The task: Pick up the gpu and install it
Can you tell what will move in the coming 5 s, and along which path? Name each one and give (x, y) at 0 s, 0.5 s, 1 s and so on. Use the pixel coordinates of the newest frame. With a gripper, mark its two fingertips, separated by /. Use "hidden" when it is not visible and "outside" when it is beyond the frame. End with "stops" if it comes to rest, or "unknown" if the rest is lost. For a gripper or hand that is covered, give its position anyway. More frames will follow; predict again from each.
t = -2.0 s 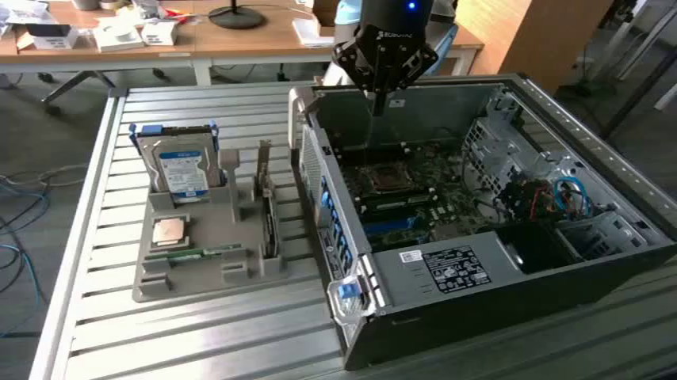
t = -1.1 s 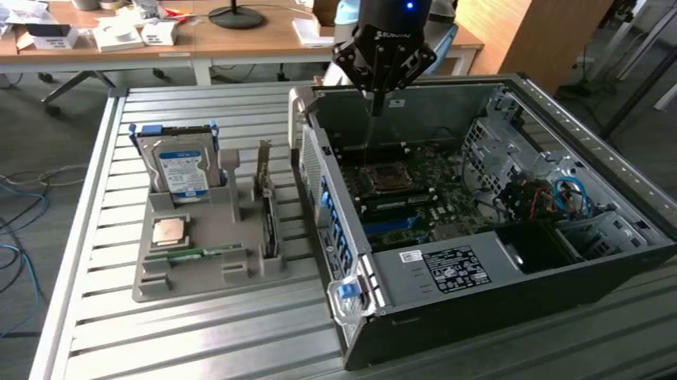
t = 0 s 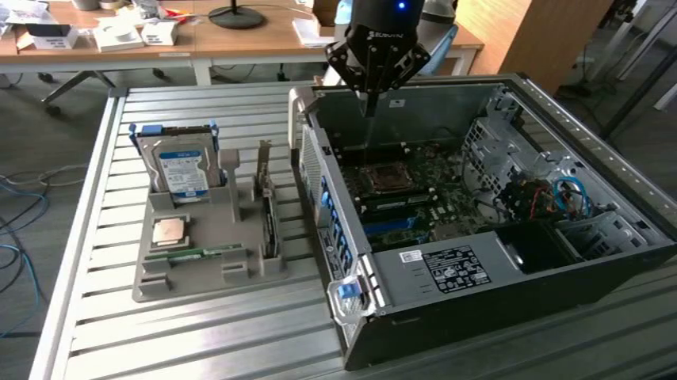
gripper: (367, 112)/(366, 112) (361, 112)/(361, 112) (354, 113)/(354, 113) (346, 114)/(346, 114) (338, 115)/(337, 115) (330, 116)/(330, 116) (323, 116)/(322, 116) (316, 117)/(315, 117) (308, 118)/(308, 118) (302, 118)/(301, 119) (296, 119)/(296, 119)

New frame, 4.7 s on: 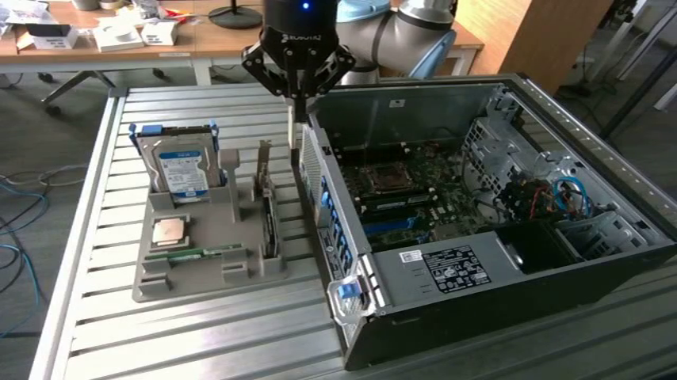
gripper: (300, 119)/(299, 119) (294, 120)/(293, 120) (287, 120)/(287, 120) (281, 121)/(280, 121) (272, 122)/(272, 122) (267, 123)/(266, 123) (267, 123)/(266, 123) (267, 126)/(267, 126) (267, 131)/(267, 131) (267, 136)/(267, 136) (266, 139)/(266, 139)

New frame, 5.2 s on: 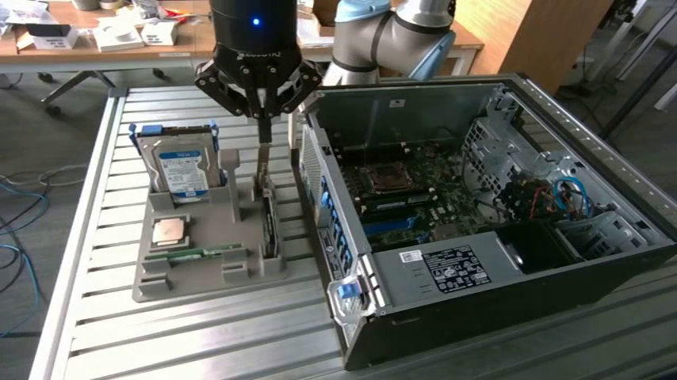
gripper: (266, 139)/(265, 139) (266, 139)/(265, 139) (266, 139)/(265, 139) (269, 139)/(263, 140) (277, 138)/(255, 140) (281, 138)/(250, 140) (281, 140)/(250, 142) (281, 142)/(250, 144) (282, 148)/(251, 150) (282, 153)/(251, 155) (282, 154)/(251, 156)

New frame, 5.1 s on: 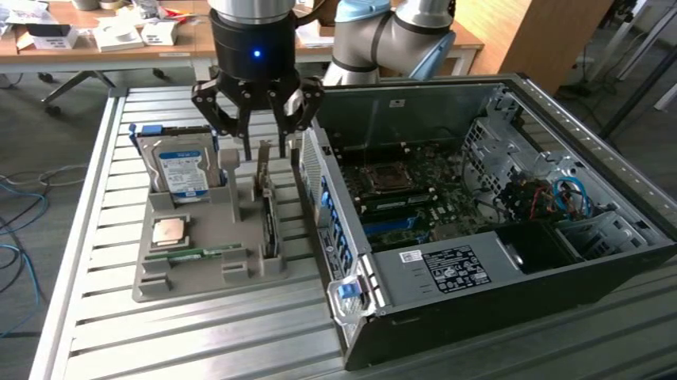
gripper: (282, 154)/(251, 156) (279, 156)/(248, 158) (279, 161)/(249, 163) (279, 163)/(249, 166) (279, 165)/(250, 168) (279, 168)/(250, 170) (279, 170)/(250, 173) (280, 170)/(251, 173) (282, 171)/(253, 173) stops

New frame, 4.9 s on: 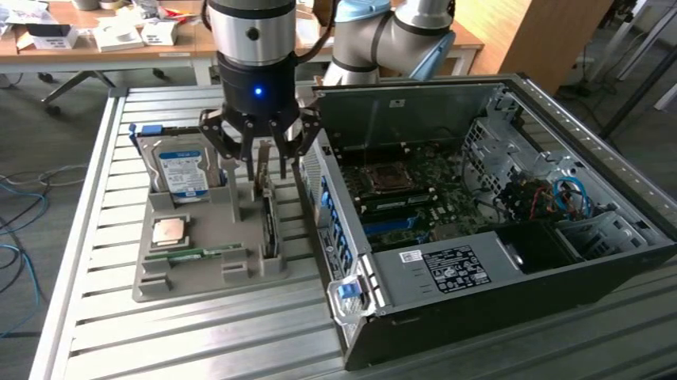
gripper: (283, 174)/(254, 176) (283, 177)/(255, 178) (283, 180)/(255, 182) (283, 184)/(255, 185) (283, 184)/(255, 186) (282, 184)/(254, 185) (281, 185)/(253, 186) (281, 188)/(253, 189) (281, 192)/(254, 193) (281, 196)/(254, 197) (281, 200)/(255, 201)

